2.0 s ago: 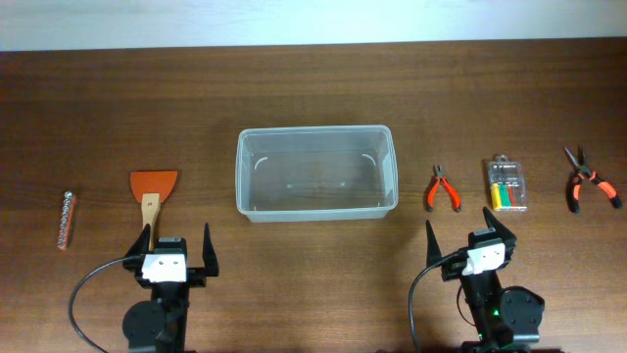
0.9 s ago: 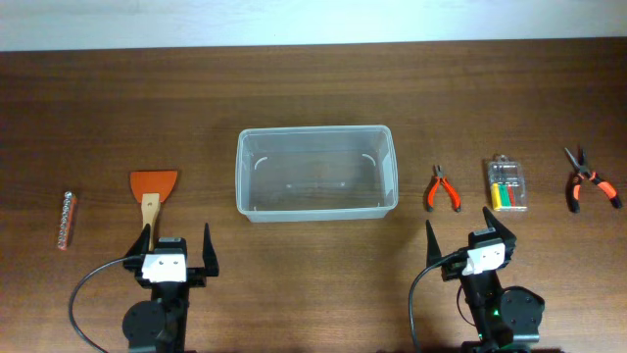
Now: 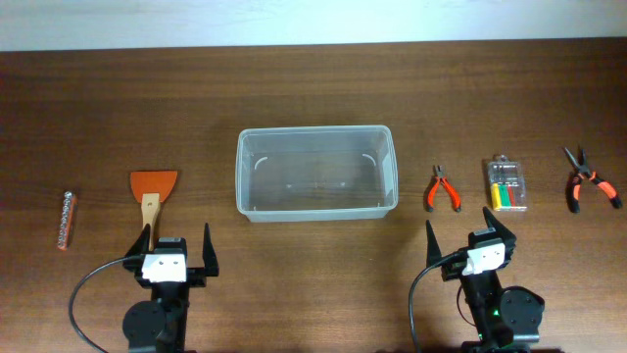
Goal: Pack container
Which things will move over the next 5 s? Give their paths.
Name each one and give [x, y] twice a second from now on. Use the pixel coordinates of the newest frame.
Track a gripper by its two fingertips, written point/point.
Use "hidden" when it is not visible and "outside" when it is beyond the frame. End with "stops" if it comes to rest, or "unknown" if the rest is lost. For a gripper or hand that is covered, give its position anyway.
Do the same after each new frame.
robot's right gripper: [430, 222]/[482, 210] [430, 222]/[482, 210] [430, 222]/[482, 210] [431, 222]/[483, 209] [486, 210]/[545, 221] [576, 173]/outside [568, 148]/outside outside [625, 154]/outside [587, 151]/outside [588, 137]/outside

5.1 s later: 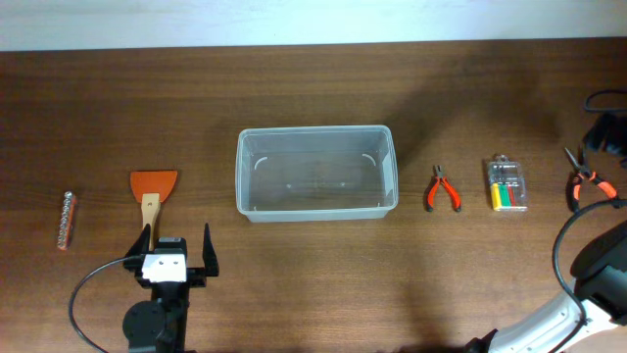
robot's right gripper: [585, 141]/outside [574, 162]/[619, 181] [554, 176]/[596, 193] [547, 169]/[591, 184] [554, 171]/[597, 188] [552, 175]/[594, 193] [551, 175]/[592, 193] [551, 175]/[592, 194] [557, 176]/[588, 190] [565, 180]/[579, 186] [569, 181]/[576, 184]

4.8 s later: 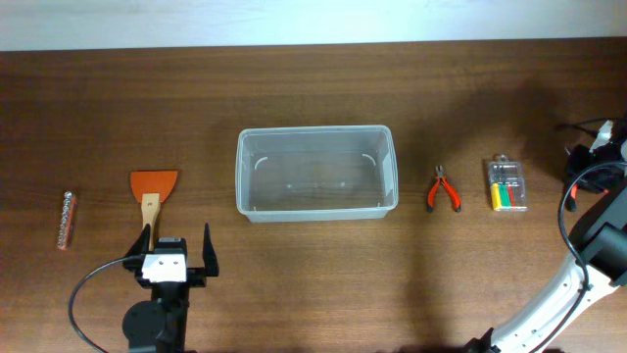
orange and black long-nose pliers: [587, 180] [586, 179] [590, 176] [518, 131] [445, 85] [390, 110] [339, 152] [313, 167] [310, 164] [316, 172] [319, 178]
robot's right gripper: [568, 181]/[577, 185] [570, 182]/[574, 184] [579, 175]/[580, 176] [586, 99]/[586, 99] [432, 75]/[432, 74] [319, 131]/[319, 131] [320, 176]/[320, 175] [310, 177]/[310, 177] [308, 175]/[308, 175] [318, 182]/[318, 182] [320, 190]/[320, 190]

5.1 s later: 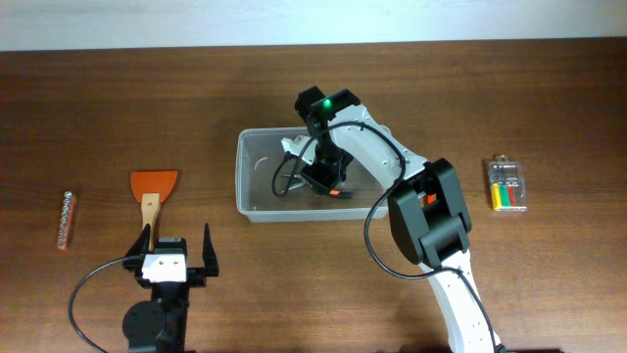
robot's right gripper: [320, 191]/[321, 191] [322, 200]/[328, 192] [316, 167]/[342, 133] [429, 110]/[480, 88] [510, 146]/[565, 140] [491, 168]/[536, 169] [488, 167]/[532, 169] [480, 182]/[522, 183] stops

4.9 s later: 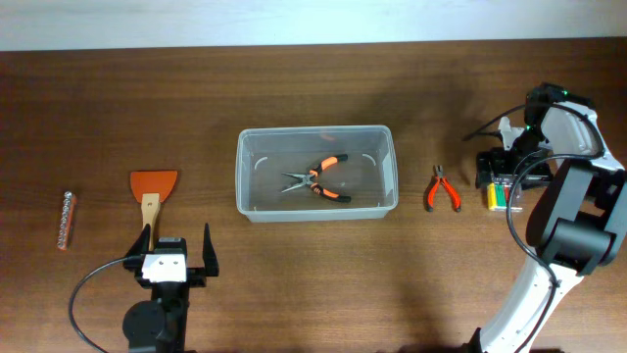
clear case of colourful screwdrivers: [505, 184] [505, 184] [505, 184] [505, 184] [505, 184] [504, 184] [502, 185] [507, 176] [514, 154] [498, 114] [409, 113]
robot's right gripper: [478, 186]/[520, 188] [480, 186]/[522, 187] [480, 186]/[522, 187] [479, 185]/[522, 186] [478, 188]/[519, 189] [482, 188]/[516, 189] [482, 190]/[514, 191] [488, 185]/[513, 186] [501, 157]/[526, 158] [479, 106]/[507, 101] [379, 114]/[403, 100]

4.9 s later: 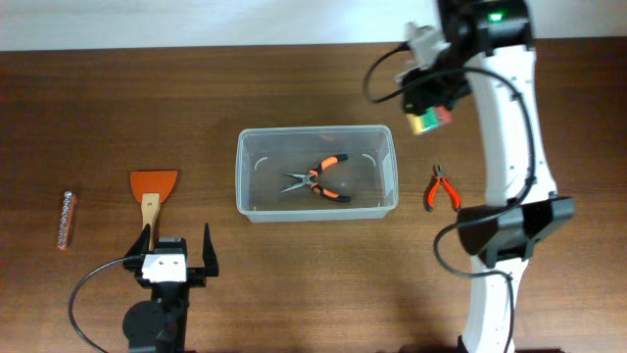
clear case of colourful screwdrivers: [423, 105] [351, 145] [335, 174] [335, 174] [347, 170] [349, 179] stops
robot's right gripper: [398, 109]/[423, 97] [328, 155]/[346, 134] [324, 185]/[339, 162] [324, 188]/[338, 166] [341, 180]/[358, 160] [337, 180]/[356, 157] [333, 171]/[359, 142] [399, 103]/[445, 81] [458, 157]/[509, 148] [443, 189]/[483, 174] [439, 195]/[476, 178]

